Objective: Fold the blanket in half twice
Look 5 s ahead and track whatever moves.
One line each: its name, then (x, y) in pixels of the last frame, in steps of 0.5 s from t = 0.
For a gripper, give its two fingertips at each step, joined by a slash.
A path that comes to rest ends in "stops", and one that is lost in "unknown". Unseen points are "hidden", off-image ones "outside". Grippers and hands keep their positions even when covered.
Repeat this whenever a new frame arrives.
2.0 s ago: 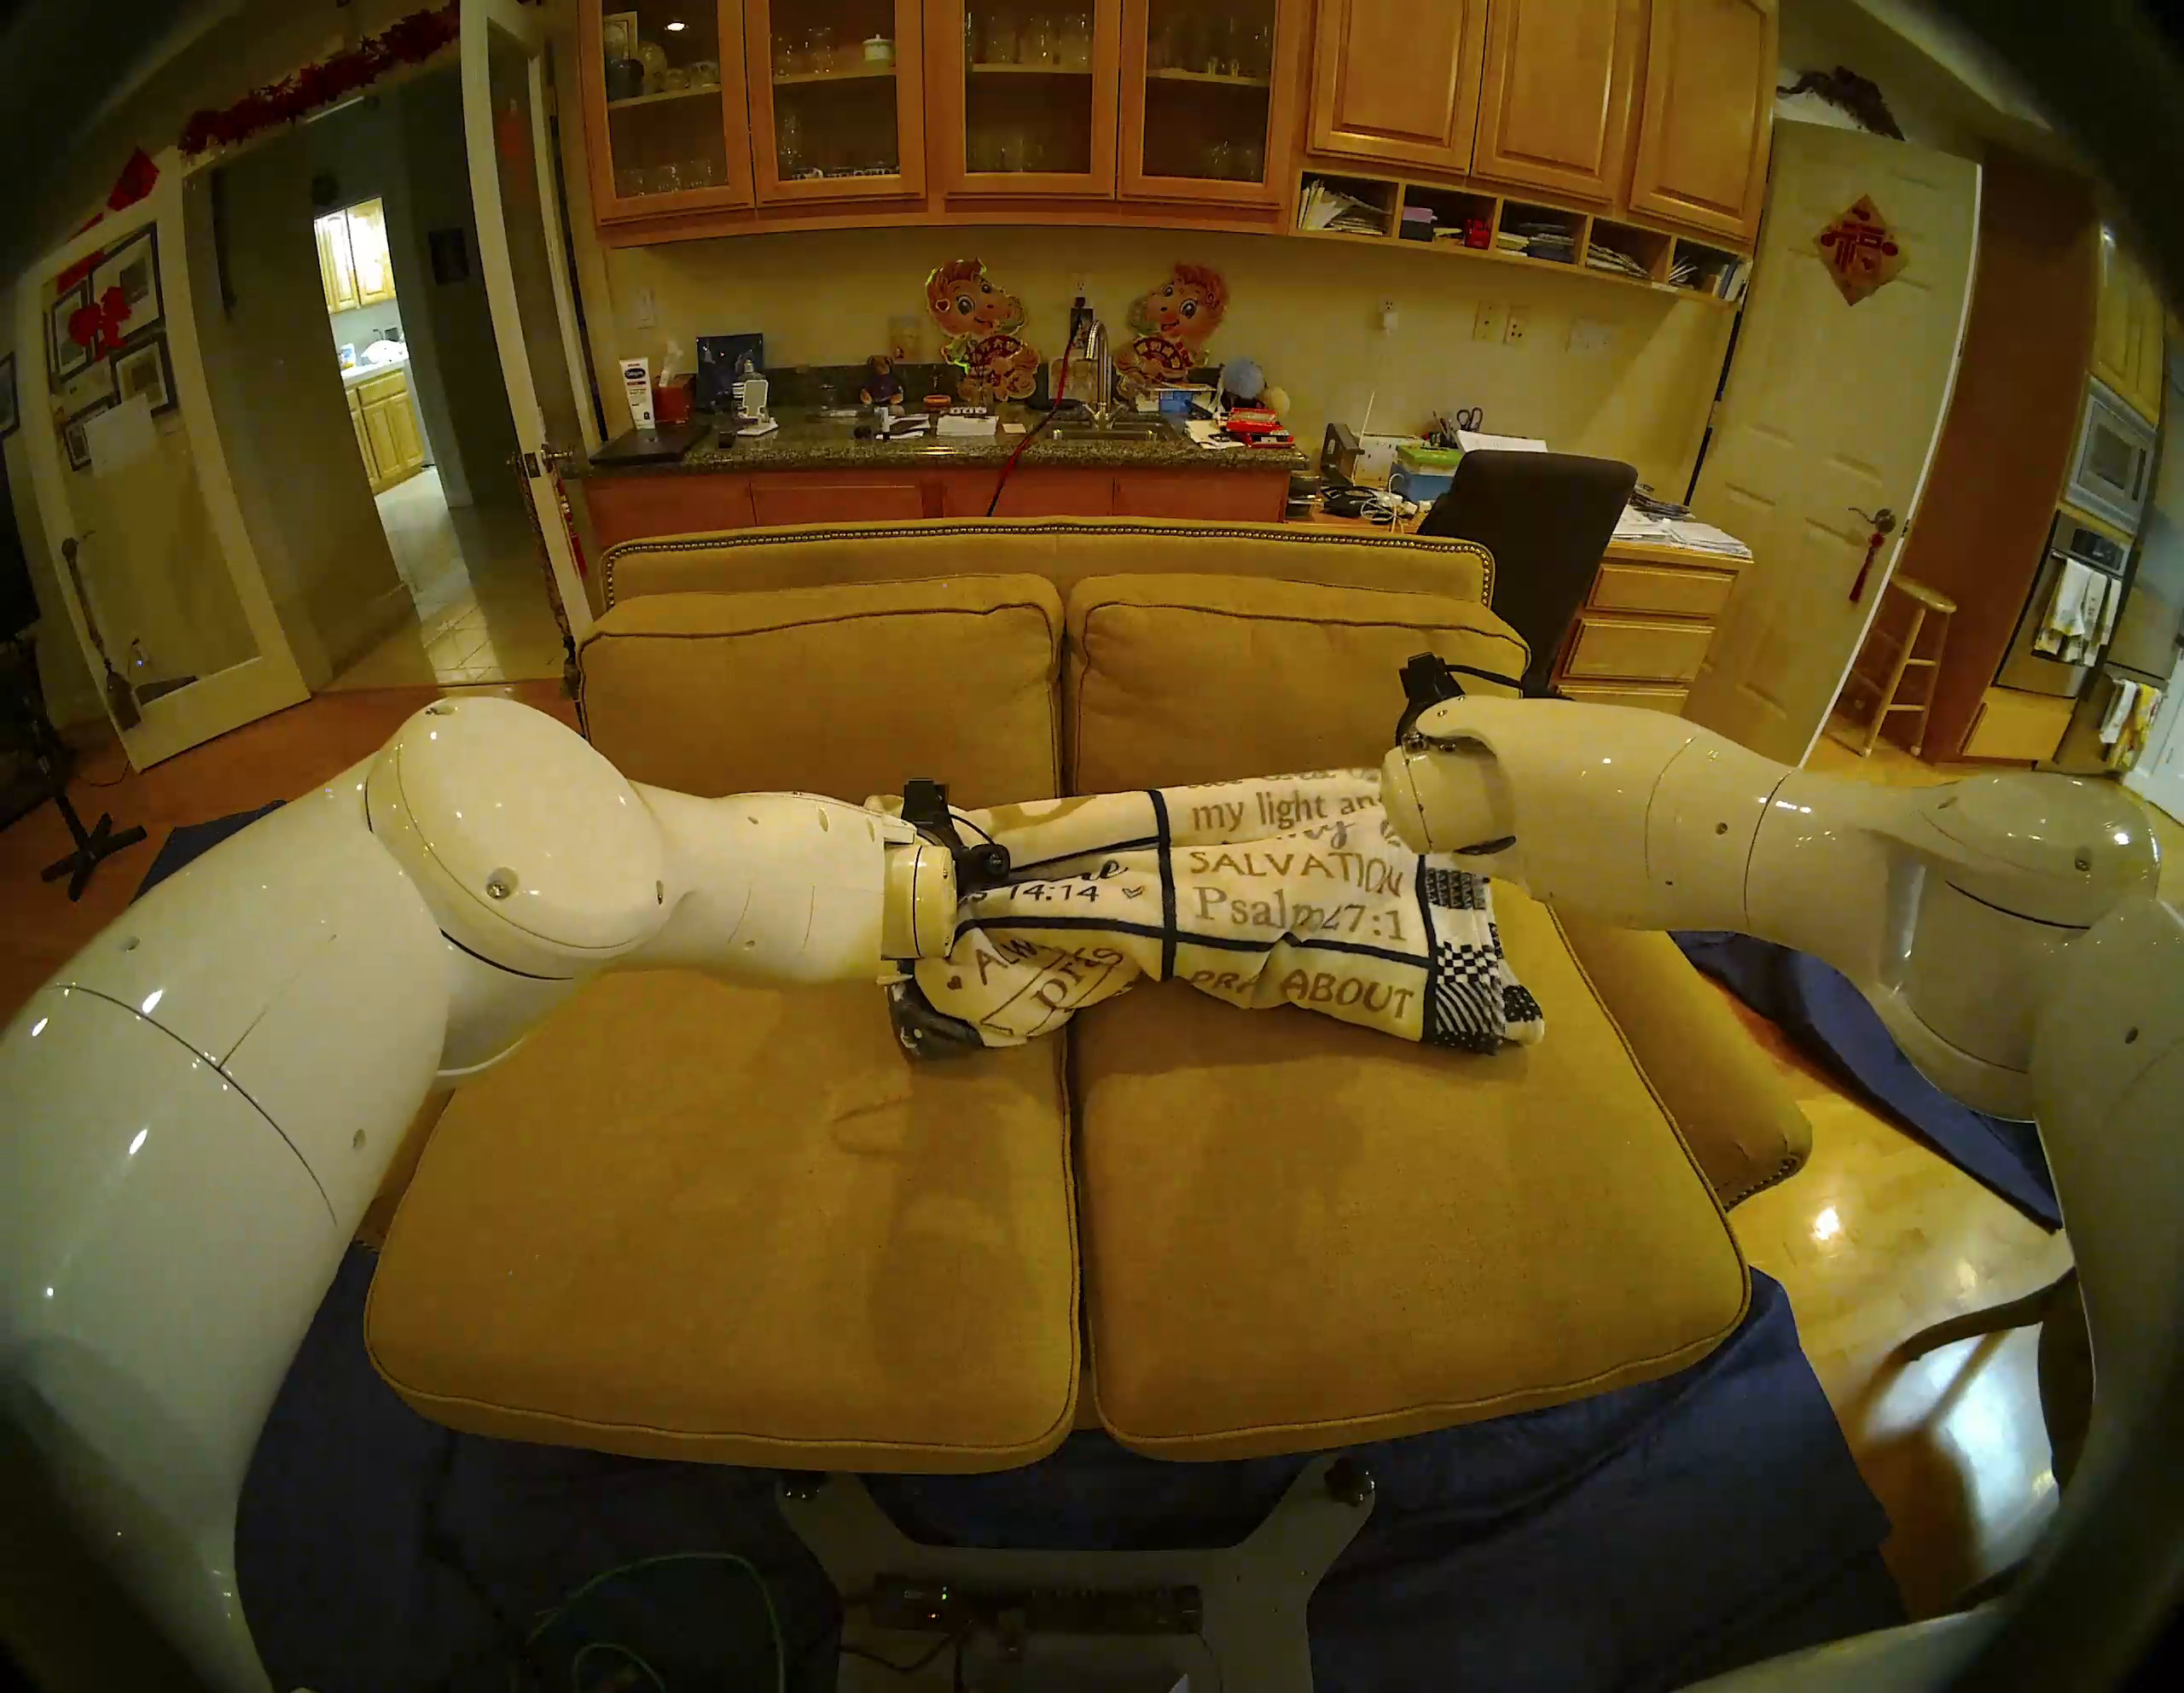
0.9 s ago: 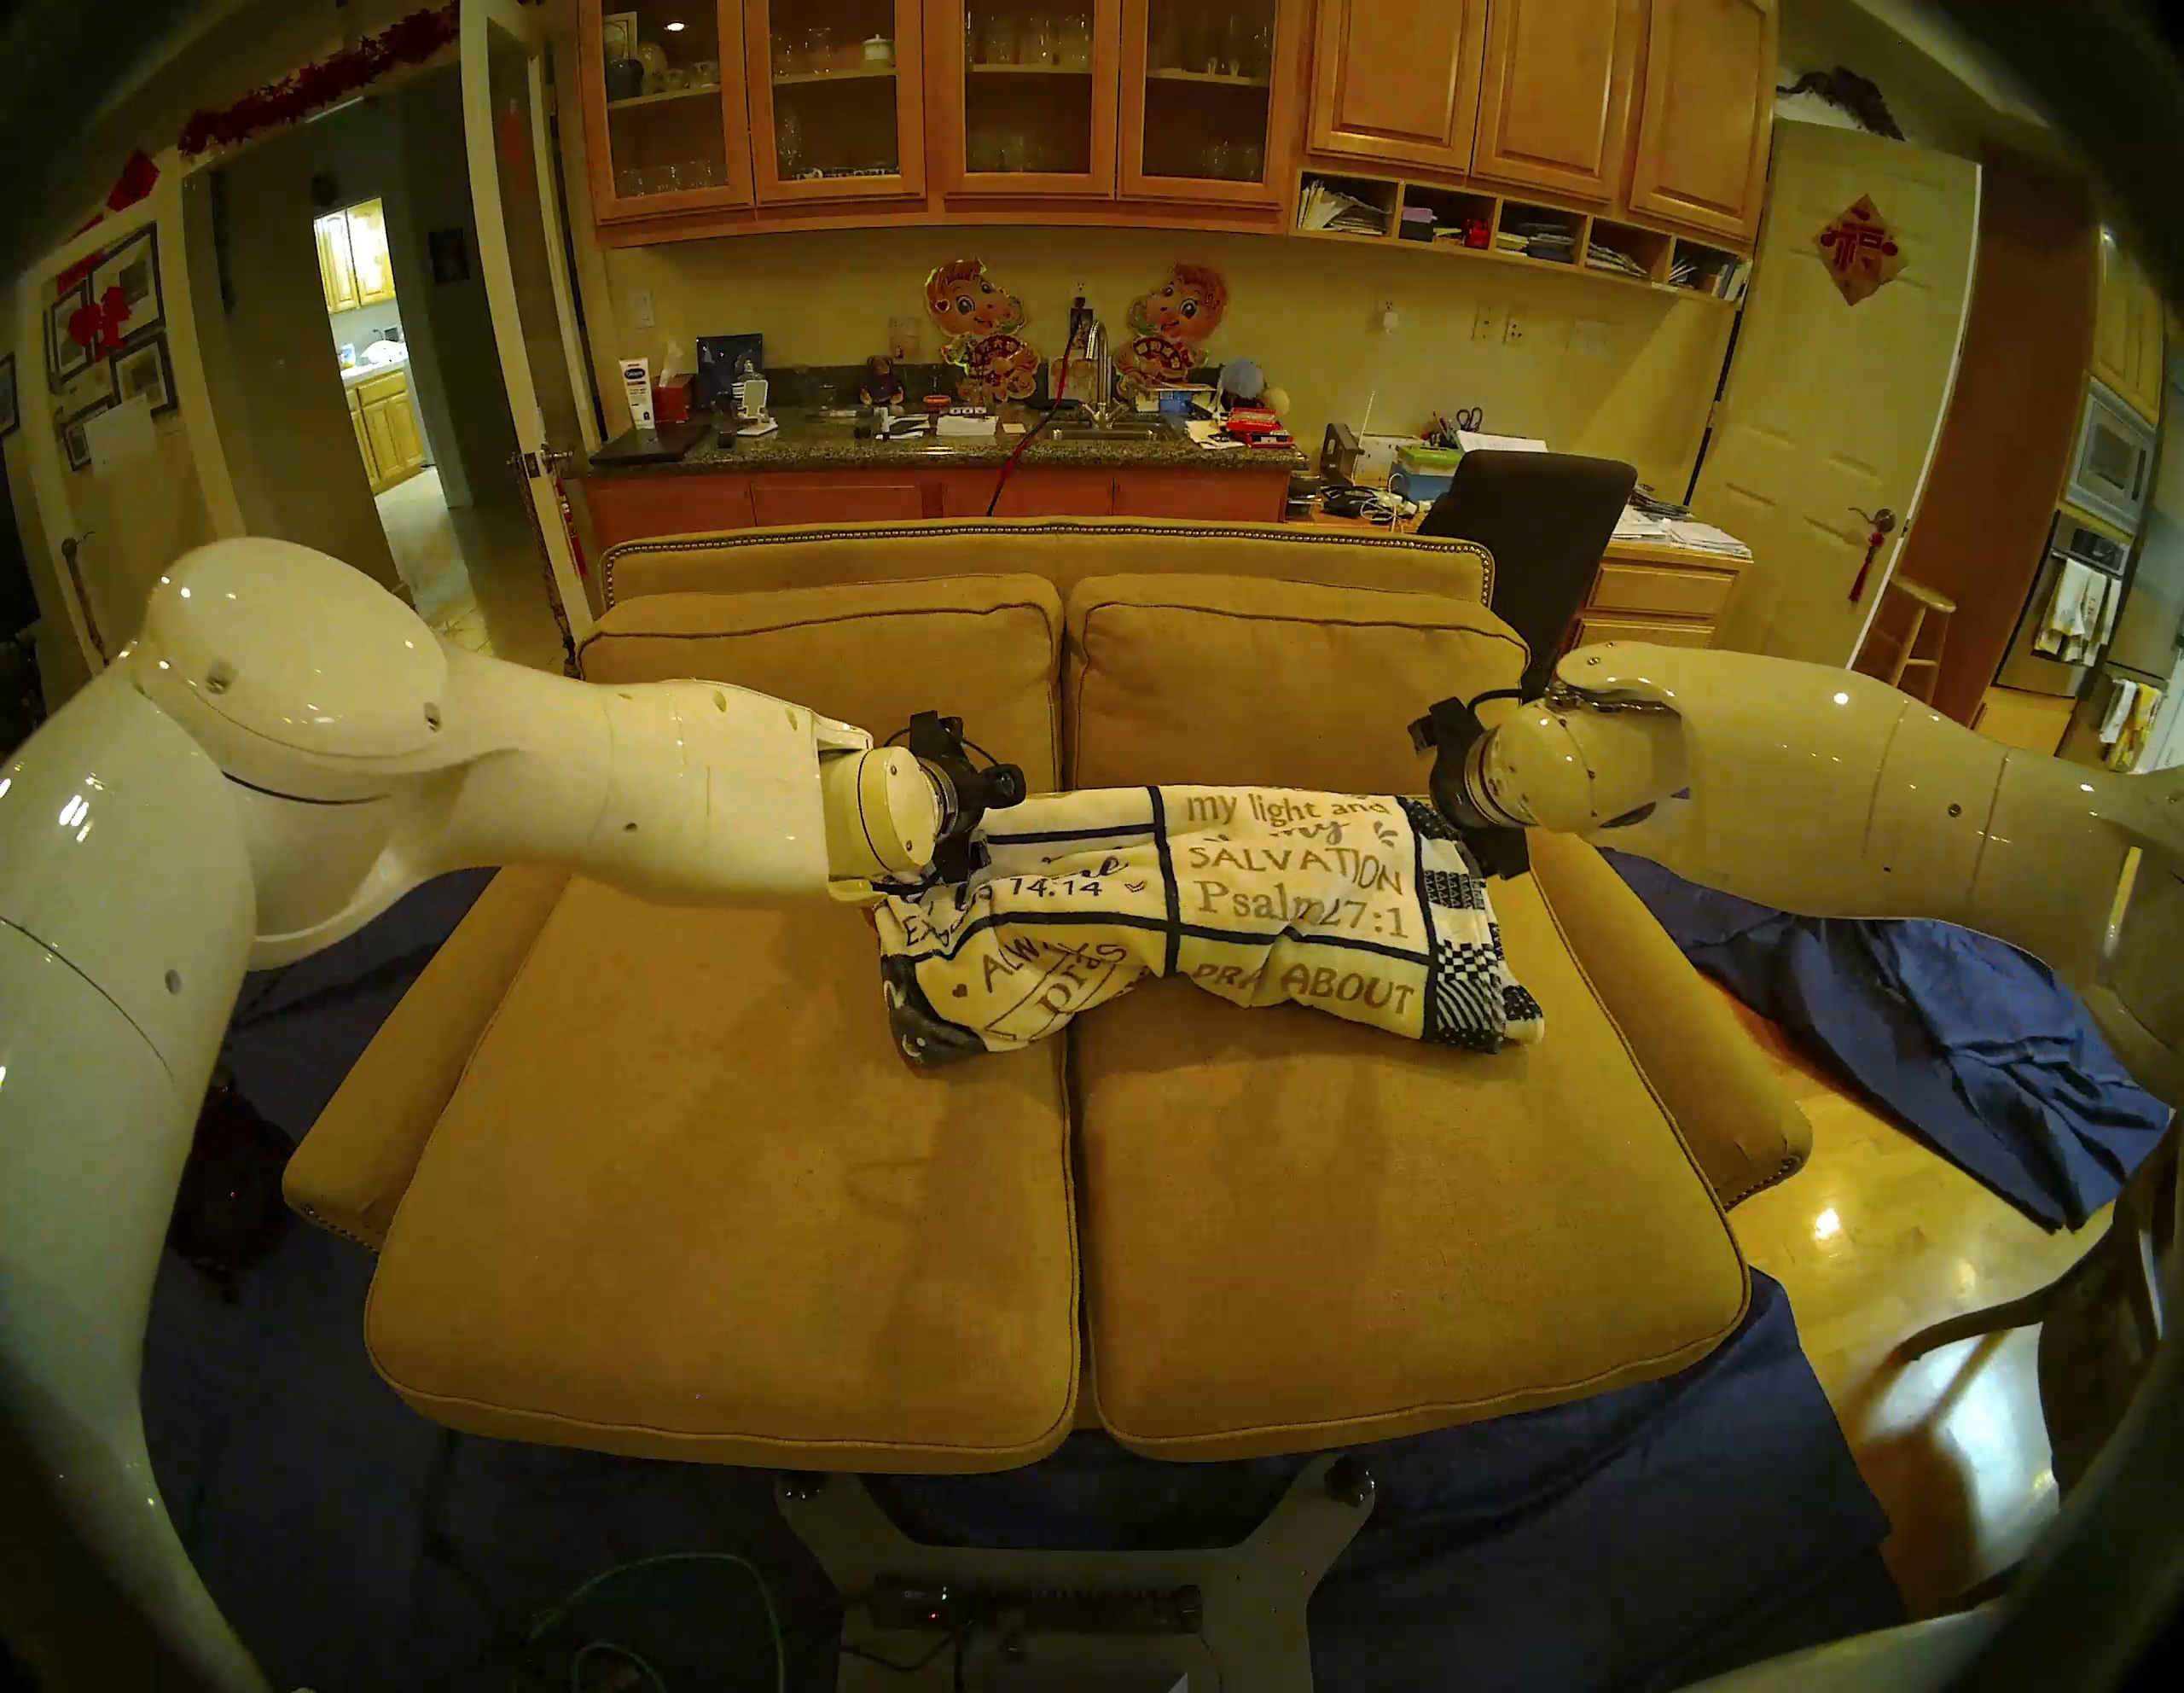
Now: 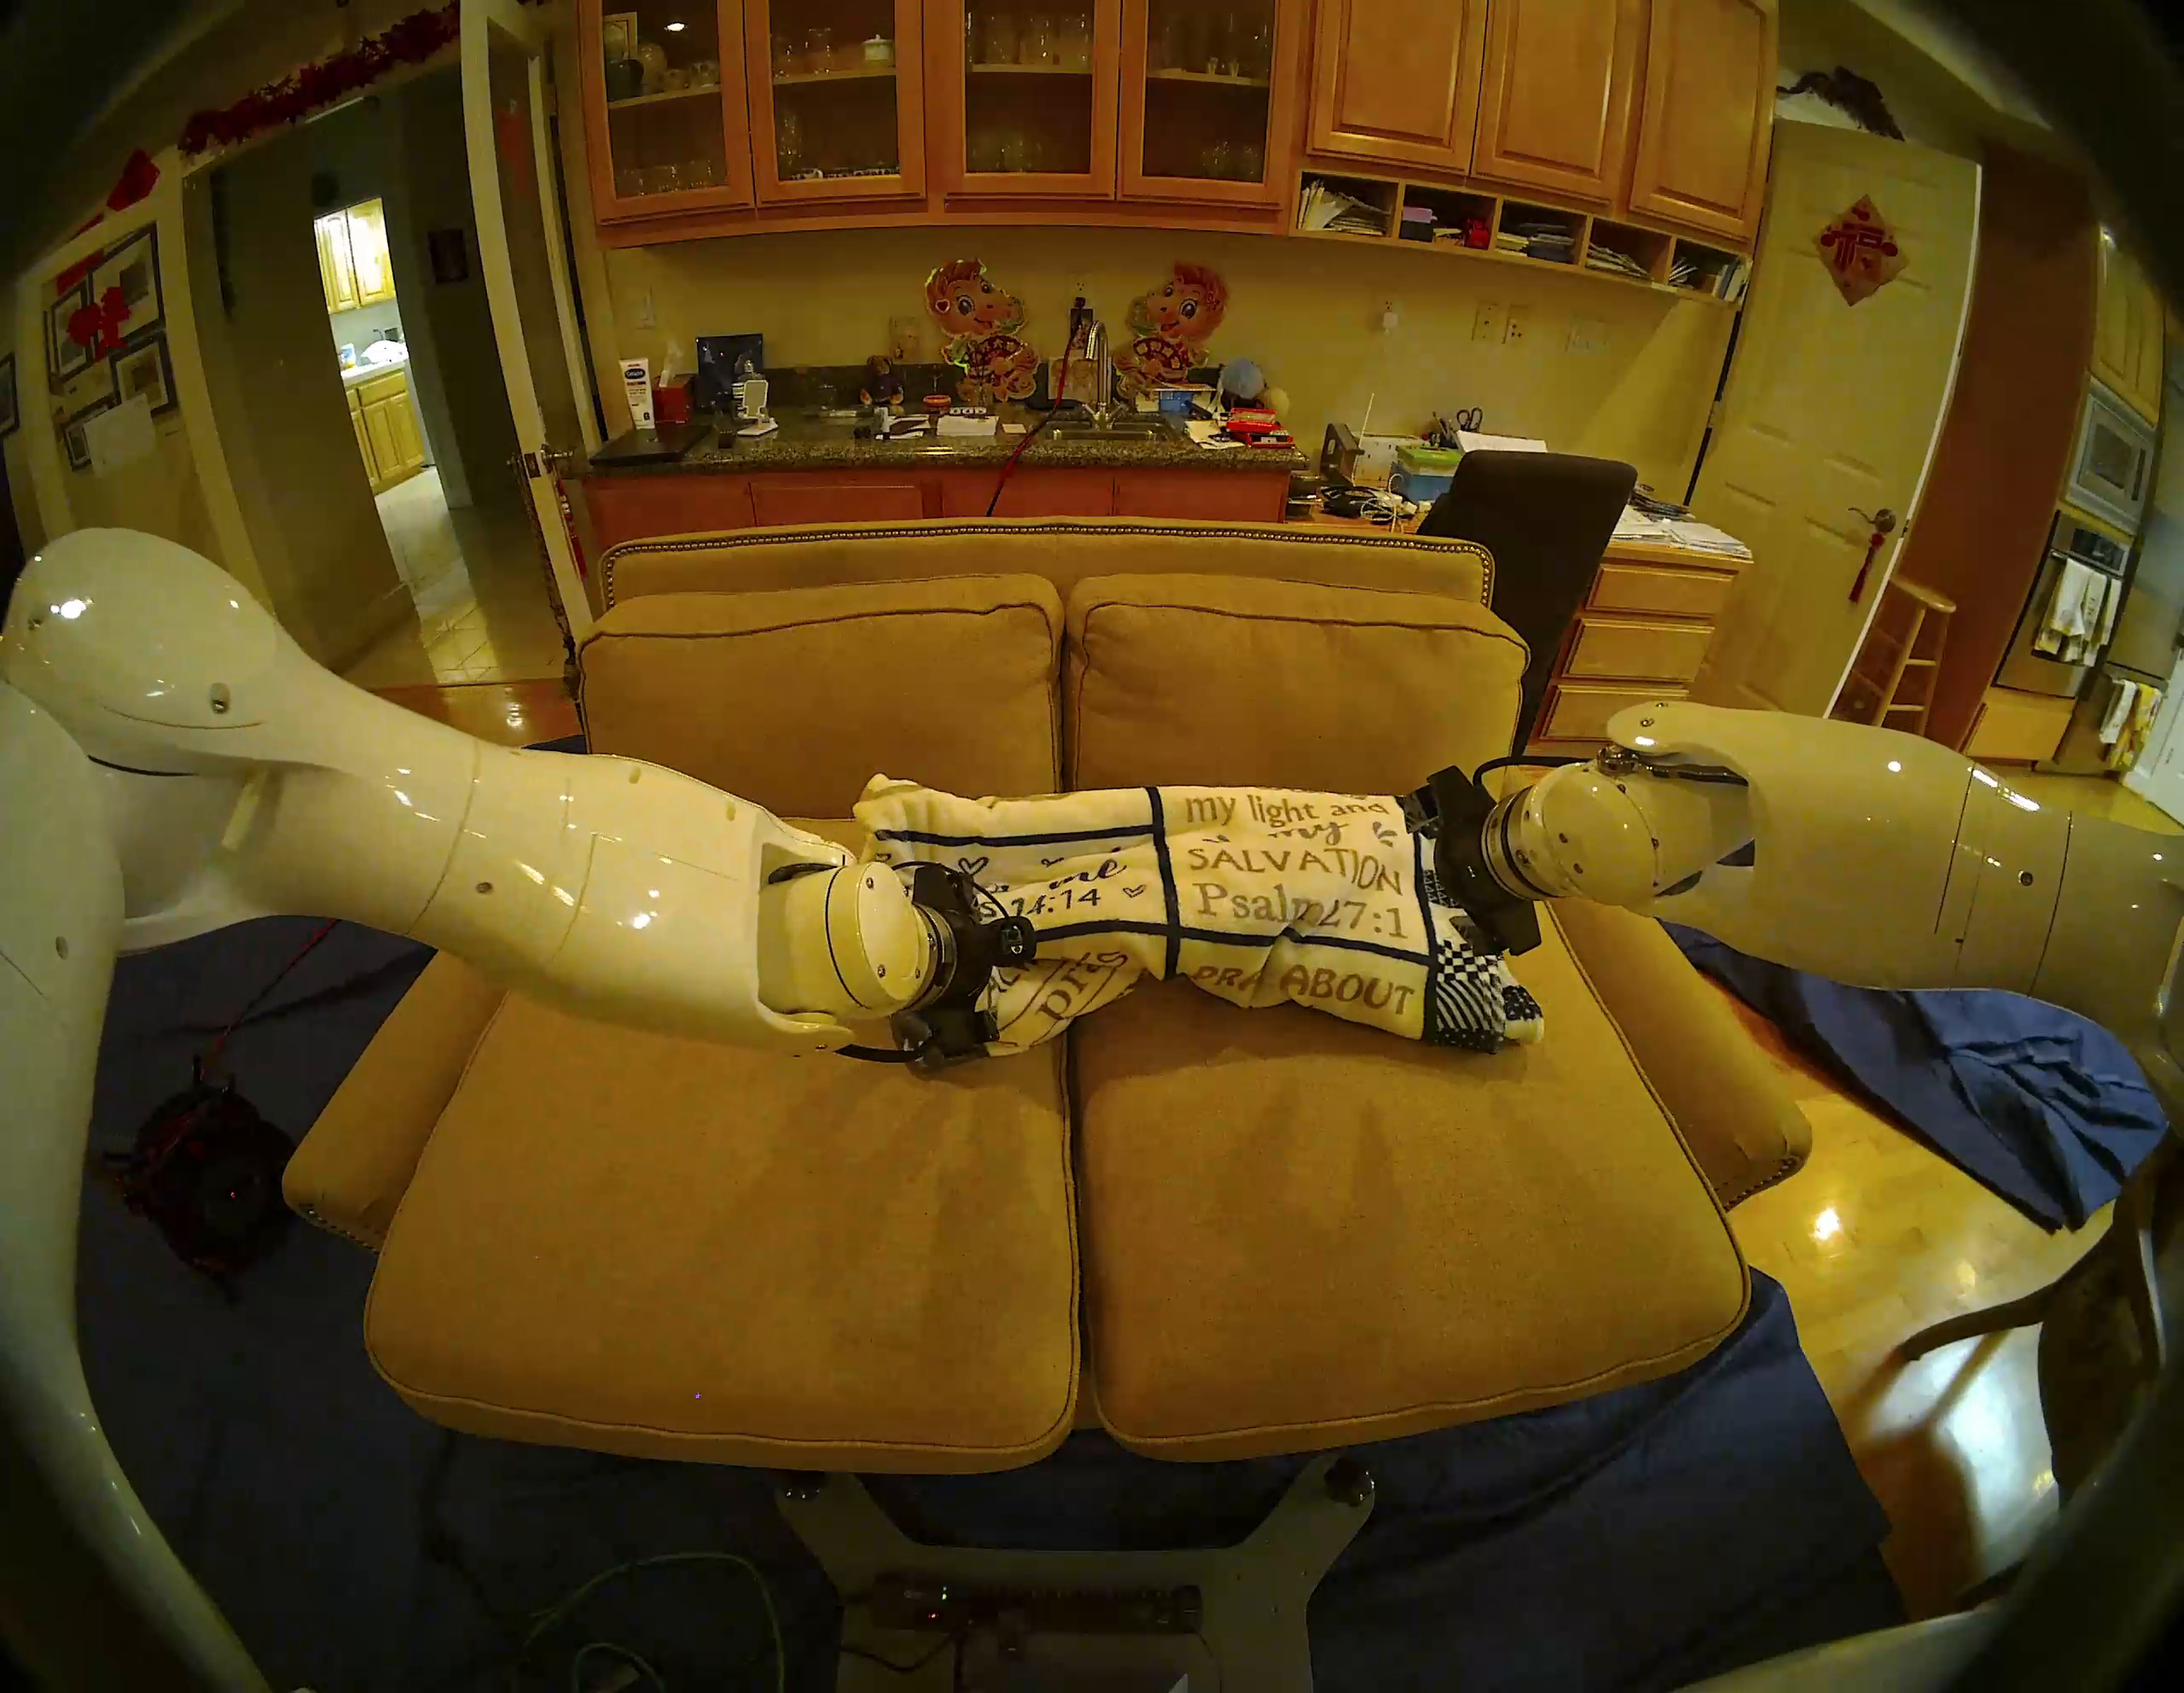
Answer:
robot's left gripper: (966, 913)/(980, 1002) (956, 942)/(972, 1037) (879, 973)/(896, 1065) (901, 976)/(919, 1064) (876, 996)/(887, 1082) (877, 977)/(881, 1062) (861, 943)/(865, 1026) (860, 947)/(866, 1031) (843, 934)/(852, 1021) (834, 918)/(845, 1007) (847, 906)/(857, 994)
robot's right gripper: (1470, 912)/(1431, 825) (1475, 948)/(1441, 859) (1480, 964)/(1457, 873) (1445, 1013)/(1428, 919) (1417, 1026)/(1410, 931) (1416, 1057)/(1413, 963) (1397, 1053)/(1402, 962) (1379, 1051)/(1389, 965) (1365, 1025)/(1376, 941) (1421, 983)/(1421, 981) (1533, 989)/(1533, 987)

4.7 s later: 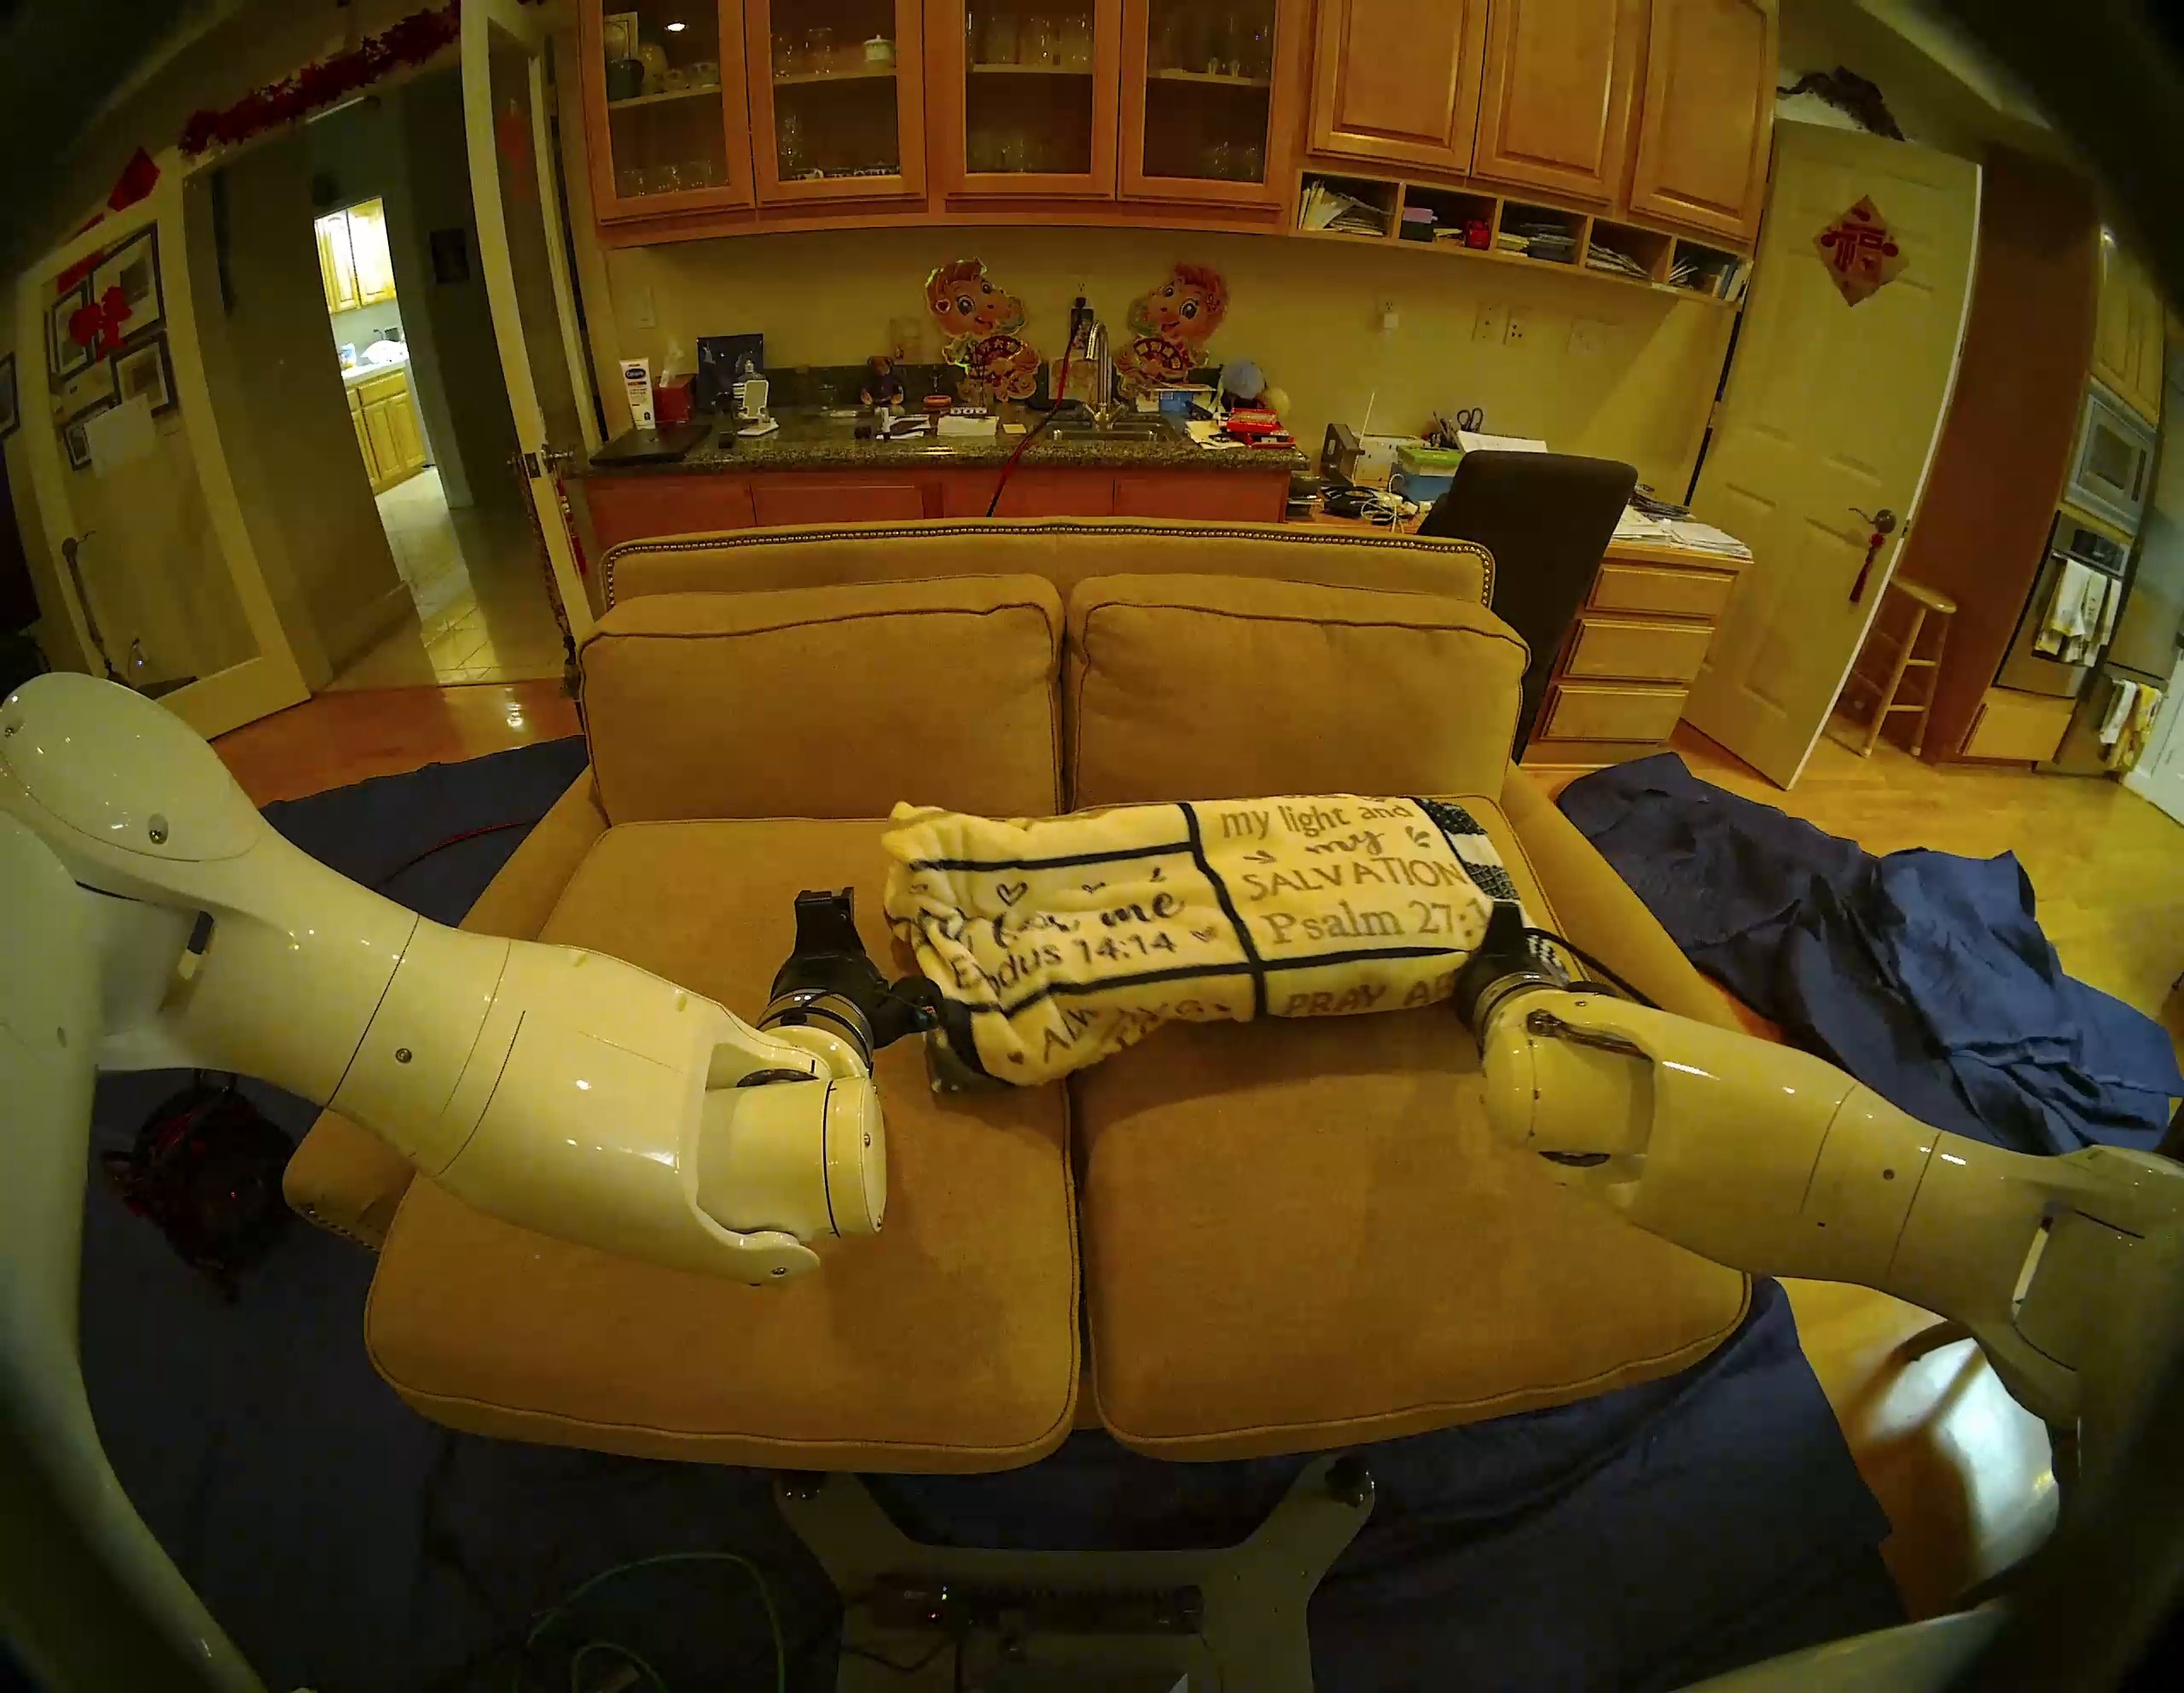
white blanket with printed text: (1211, 922) (1231, 939) (1239, 946) (1239, 946) (1239, 946) (1235, 949) (1228, 949) (1221, 944) (1200, 948) (1147, 973) (1086, 1007)
robot's left gripper: (836, 915)/(848, 1004) (875, 898)/(887, 986) (953, 895)/(972, 984) (1018, 950)/(1049, 1041) (978, 982)/(996, 1074) (988, 999)/(997, 1088) (995, 1013)/(992, 1097) (978, 1032)/(977, 1038) (938, 1025)/(936, 1029) (841, 1067)/(840, 1071) (701, 1116)/(699, 1121)
robot's right gripper: (1481, 974)/(1482, 972) (1539, 1009)/(1539, 1007) (1564, 1058)/(1559, 973) (1568, 1051)/(1563, 962) (1552, 1048)/(1547, 958) (1548, 1044)/(1542, 953) (1534, 1042)/(1529, 950) (1531, 1042)/(1525, 949) (1523, 1042)/(1518, 949) stops

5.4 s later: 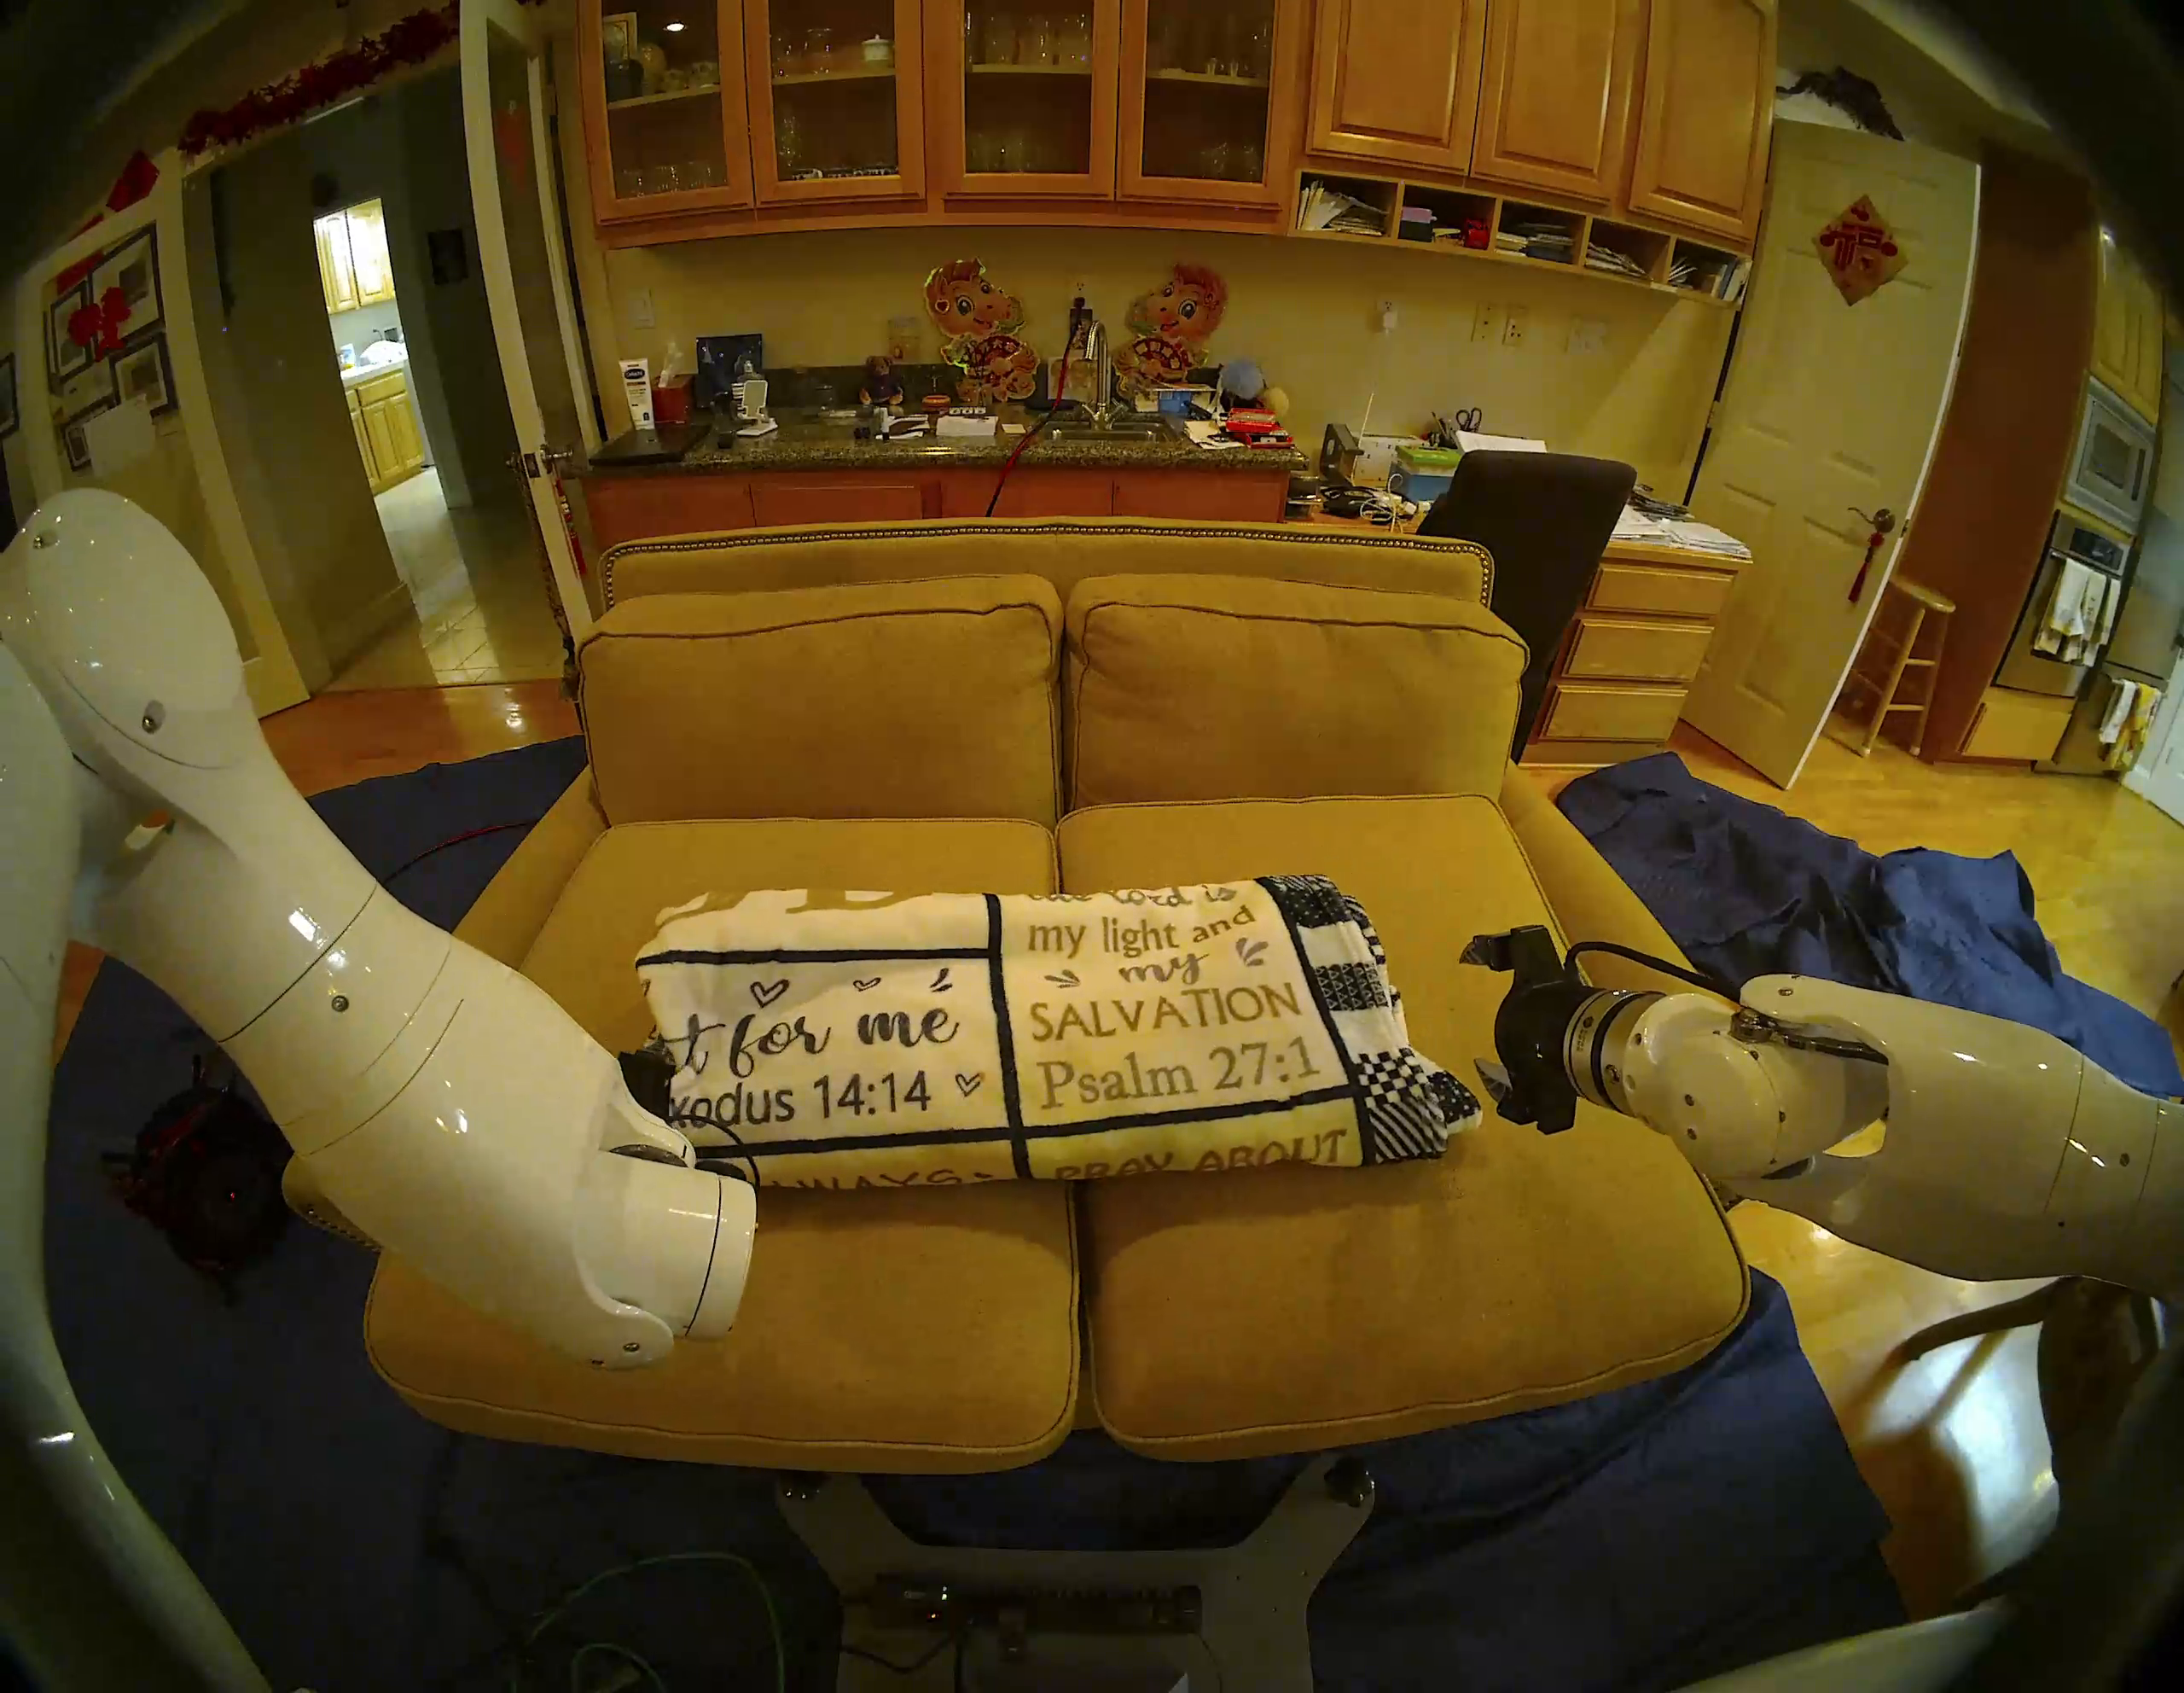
robot's left gripper: (624, 1133)/(622, 1141) (723, 1071)/(702, 1185) (696, 1050)/(685, 1169) (700, 1028)/(694, 1147) (701, 1017)/(699, 1136) stops
robot's right gripper: (1503, 1065)/(1491, 967) (1515, 1045)/(1498, 947) (1476, 1051)/(1450, 953) (1479, 1063)/(1447, 963) (1479, 1029)/(1448, 935) (1462, 1015)/(1417, 938) (1466, 1008)/(1413, 941) (1454, 1052)/(1403, 987) (1445, 1062)/(1407, 988) (1458, 1060)/(1429, 981) (1422, 1028)/(1403, 948)

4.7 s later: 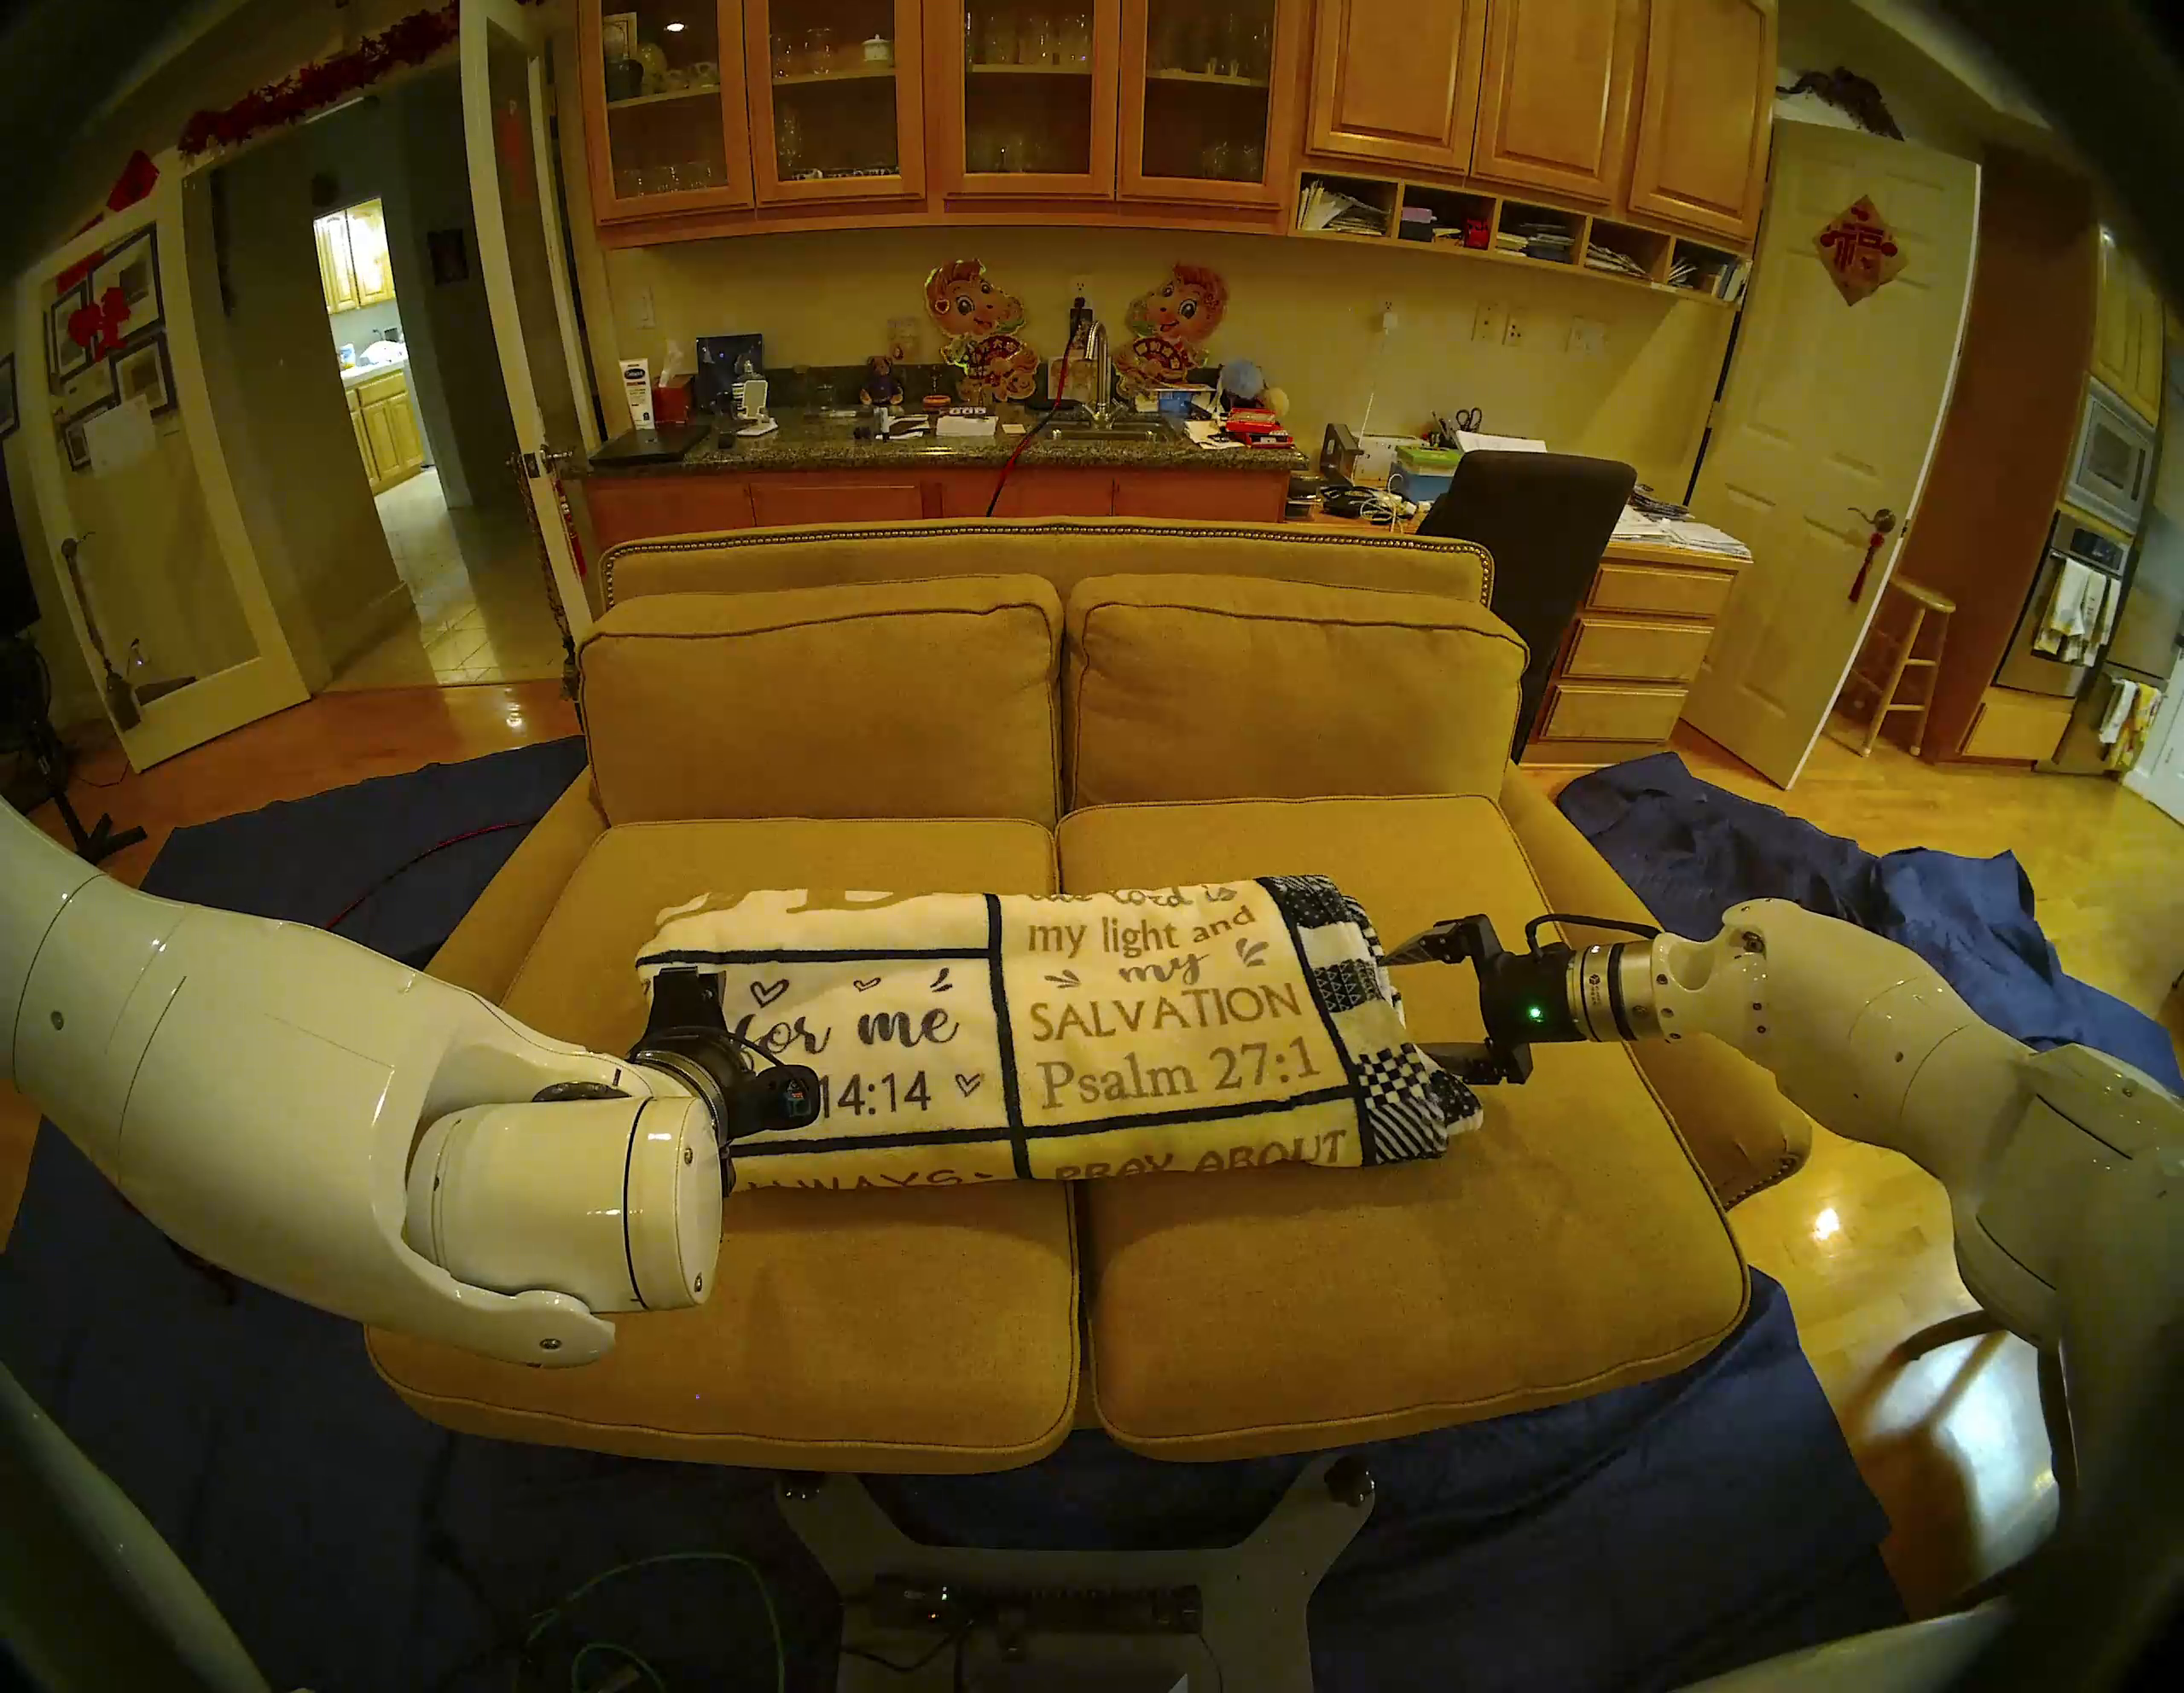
white blanket with printed text: (1041, 1034) (1041, 1034) (1035, 1037) (1031, 1038) (1036, 1032) (1085, 1028) (1107, 1035) (1099, 1051) stops
robot's right gripper: (1449, 1044)/(1423, 965) (1413, 1029)/(1396, 947) (1383, 1074)/(1364, 993) (1349, 1086)/(1330, 1009) (1337, 1034)/(1335, 1028) (1424, 953)/(1422, 947) (1447, 969)/(1445, 963) (1414, 1048)/(1412, 1043) (1406, 1052)/(1385, 1015) (1422, 999)/(1381, 938) (1495, 975)/(1445, 919)

